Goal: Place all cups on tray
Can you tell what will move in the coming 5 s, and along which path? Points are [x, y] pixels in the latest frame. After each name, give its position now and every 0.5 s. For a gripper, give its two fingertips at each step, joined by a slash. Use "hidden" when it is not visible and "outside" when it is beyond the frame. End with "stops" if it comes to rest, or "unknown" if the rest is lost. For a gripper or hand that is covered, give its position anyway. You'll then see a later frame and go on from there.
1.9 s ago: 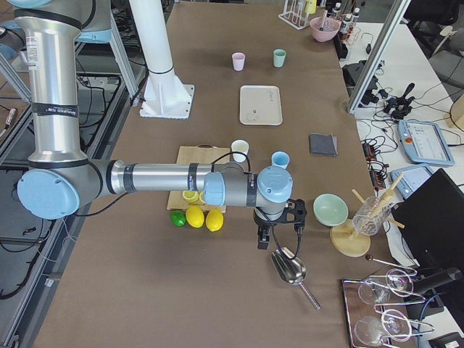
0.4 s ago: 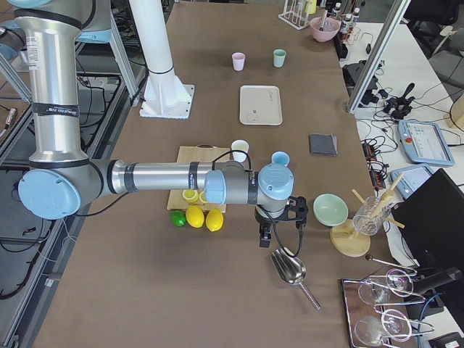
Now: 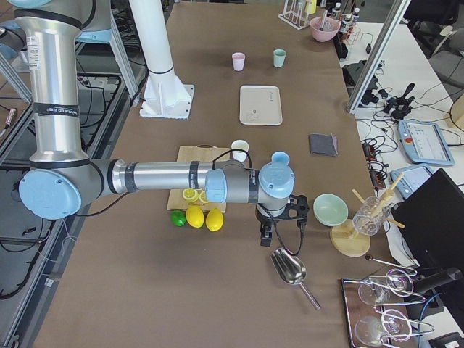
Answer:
pink cup: [239, 62] [239, 62] [239, 62] [239, 62] [239, 62] [239, 62] [239, 62] [239, 61] [239, 61] [241, 63] [245, 70]
robot's left gripper: outside outside outside outside/[266, 4] [260, 19]/[261, 23] [246, 37]/[247, 43] [237, 47]/[237, 53] [237, 52]/[237, 56] [237, 58]/[237, 59] [239, 56]/[239, 57] [244, 63]/[244, 64]
robot's right gripper: [266, 214]/[265, 239] [266, 213]/[265, 239] [267, 210]/[266, 236] [267, 205]/[266, 231] [268, 203]/[267, 228] [271, 183]/[270, 207] [273, 166]/[271, 188] [270, 156]/[268, 177] [267, 154]/[265, 175] [265, 152]/[263, 173] [260, 148]/[257, 167]

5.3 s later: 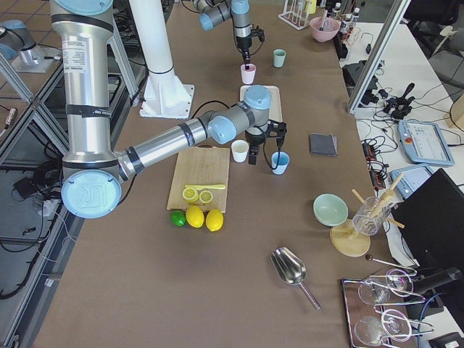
pink cup: [248, 74] [251, 79] [254, 84] [254, 84] [254, 85] [254, 85] [254, 88] [253, 88] [252, 88] hidden hidden
cream cup: [240, 151] [240, 151] [240, 151] [240, 151] [240, 151] [240, 151] [240, 151] [240, 151] [240, 150] [247, 133] [251, 119]
robot's left gripper: [246, 70]/[246, 70] [249, 74]/[249, 75] [252, 79]/[252, 79] [253, 79]/[253, 79] [253, 79]/[253, 79] [253, 80]/[253, 80] [252, 83]/[252, 83] [251, 82]/[251, 83] [252, 75]/[254, 83] [262, 63]/[263, 72] [275, 47]/[275, 56]
robot's right gripper: [256, 144]/[253, 162] [249, 139]/[244, 155] [245, 136]/[240, 152] [243, 135]/[238, 150] [243, 143]/[239, 158] [242, 147]/[238, 162] [242, 148]/[237, 163] [241, 149]/[237, 162] [238, 154]/[237, 156] [245, 137]/[245, 137] [258, 111]/[258, 111]

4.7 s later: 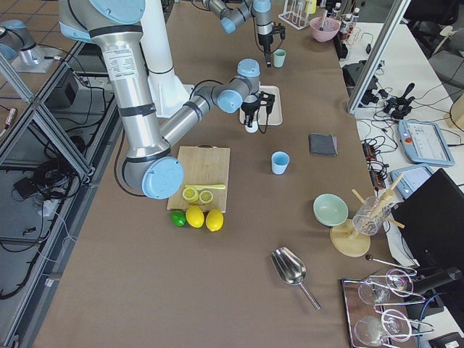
green cup: [279, 58] [279, 58] [279, 58] [279, 58] [279, 58] [279, 58] [281, 57] [283, 56] [282, 60] [278, 67] [276, 71]
cream cup: [252, 122] [251, 116] [251, 110] stops
robot's left gripper: [268, 56]/[269, 65] [281, 38]/[280, 47] [286, 32]/[284, 40] [287, 34]/[286, 42] [284, 37]/[282, 45] [279, 43]/[278, 51] [276, 51]/[275, 55] [280, 51]/[280, 52] [283, 53]/[283, 53] [276, 63]/[276, 63] [273, 67]/[273, 67]
robot's right gripper: [251, 123]/[251, 123] [260, 106]/[259, 106] [252, 107]/[252, 107] [248, 110]/[248, 110] [251, 106]/[249, 112] [261, 95]/[257, 108] [273, 97]/[269, 112] [280, 111]/[277, 126] [280, 136]/[279, 151] [287, 155]/[288, 171] [287, 160]/[286, 176]

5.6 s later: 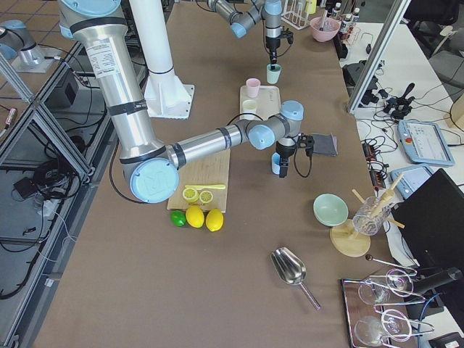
green cup: [273, 74] [270, 77] [266, 81] [264, 85] [269, 85] [272, 86] [272, 87] [272, 87] [272, 87] hidden hidden
blue cup: [280, 162] [280, 162] [280, 162] [280, 162] [280, 162] [280, 162] [280, 162] [285, 146] [293, 125] [289, 112] [284, 110]
robot's left gripper: [271, 69]/[271, 69] [269, 72]/[269, 72] [263, 77]/[263, 78] [262, 80]/[262, 80] [268, 79]/[268, 79] [270, 81]/[270, 82] [271, 76]/[272, 83] [274, 70]/[276, 79] [281, 61]/[282, 69] [283, 53]/[284, 61] [284, 51]/[285, 59]
robot's right gripper: [282, 161]/[282, 177] [279, 160]/[279, 176] [278, 161]/[278, 176] [277, 161]/[277, 177] [277, 161]/[277, 177] [278, 162]/[277, 177] [278, 165]/[278, 176] [284, 162]/[284, 163] [293, 134]/[293, 135] [284, 110]/[284, 111] [274, 110]/[274, 110]

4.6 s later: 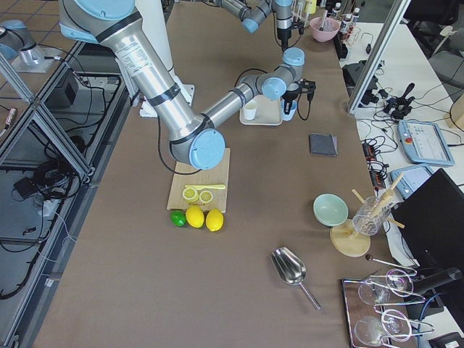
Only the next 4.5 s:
blue cup: [288, 109] [282, 110] [277, 111] stops
robot's left gripper: [283, 52]/[284, 60] [284, 50]/[285, 58] [285, 45]/[284, 53] [282, 27]/[280, 34] [283, 1]/[282, 7] outside/[276, 3] outside outside stops
robot's right gripper: [281, 109]/[281, 109] [274, 110]/[274, 111] [280, 102]/[279, 109] [297, 98]/[295, 114] [302, 148]/[303, 168] [298, 200]/[302, 224] [290, 217]/[294, 242] stops

